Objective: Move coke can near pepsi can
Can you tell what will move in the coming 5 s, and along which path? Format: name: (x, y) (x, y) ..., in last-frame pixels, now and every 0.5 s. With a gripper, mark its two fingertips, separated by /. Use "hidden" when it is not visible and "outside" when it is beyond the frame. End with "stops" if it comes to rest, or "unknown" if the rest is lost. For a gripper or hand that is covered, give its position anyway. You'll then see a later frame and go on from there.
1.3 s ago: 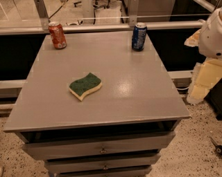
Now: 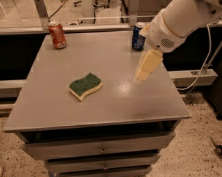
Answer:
red coke can: (58, 35) (58, 35) (58, 35) (58, 35) (58, 35) (58, 35) (58, 35) (58, 35) (58, 35) (60, 34) (68, 30)
robot gripper: (137, 82)/(140, 33) (124, 72)/(129, 26) (119, 68)/(126, 23) (101, 63)/(113, 22) (73, 56)/(88, 23) (61, 52)/(77, 25) (51, 48)/(67, 25) (48, 44)/(62, 27) (48, 38)/(55, 30) (53, 35)/(58, 30) (60, 32)/(67, 25)

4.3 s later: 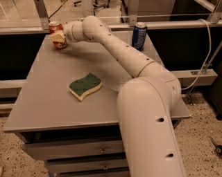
red coke can: (58, 35) (65, 31) (83, 35) (107, 43) (122, 46) (134, 45) (146, 45) (148, 44) (149, 44) (148, 44) (146, 42)
robot gripper: (51, 37)/(55, 31) (58, 33)/(64, 27) (76, 37)/(82, 30) (99, 45)/(104, 37) (114, 47)/(120, 39) (126, 47)/(133, 39) (138, 46)/(146, 39) (139, 46)/(148, 39) (141, 47)/(149, 39) (139, 45)/(147, 38) (137, 45)/(147, 36)

